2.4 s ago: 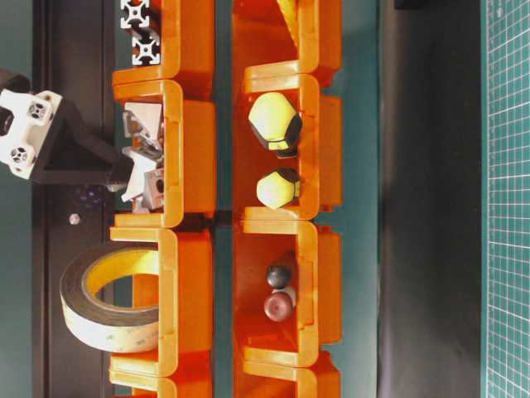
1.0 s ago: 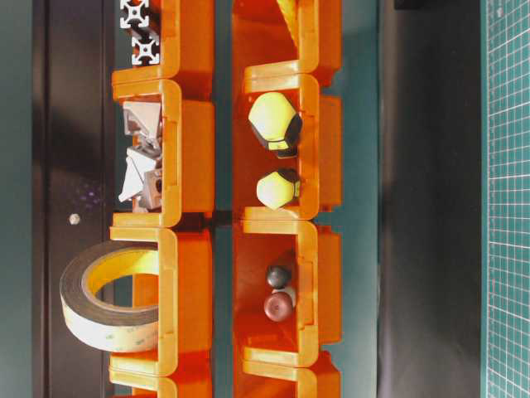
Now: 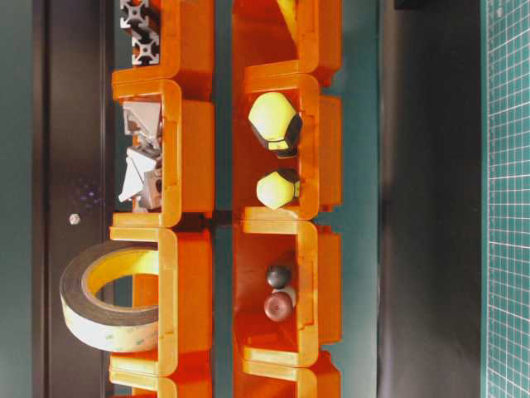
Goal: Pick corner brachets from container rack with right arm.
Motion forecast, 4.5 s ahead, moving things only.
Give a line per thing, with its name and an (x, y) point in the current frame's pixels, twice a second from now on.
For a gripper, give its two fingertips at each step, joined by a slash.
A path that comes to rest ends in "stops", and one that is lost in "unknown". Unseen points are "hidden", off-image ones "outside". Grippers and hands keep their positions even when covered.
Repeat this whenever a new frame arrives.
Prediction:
black robot gripper: outside outside outside (500, 227)/(499, 218) (355, 142)/(353, 133) outside outside outside outside outside

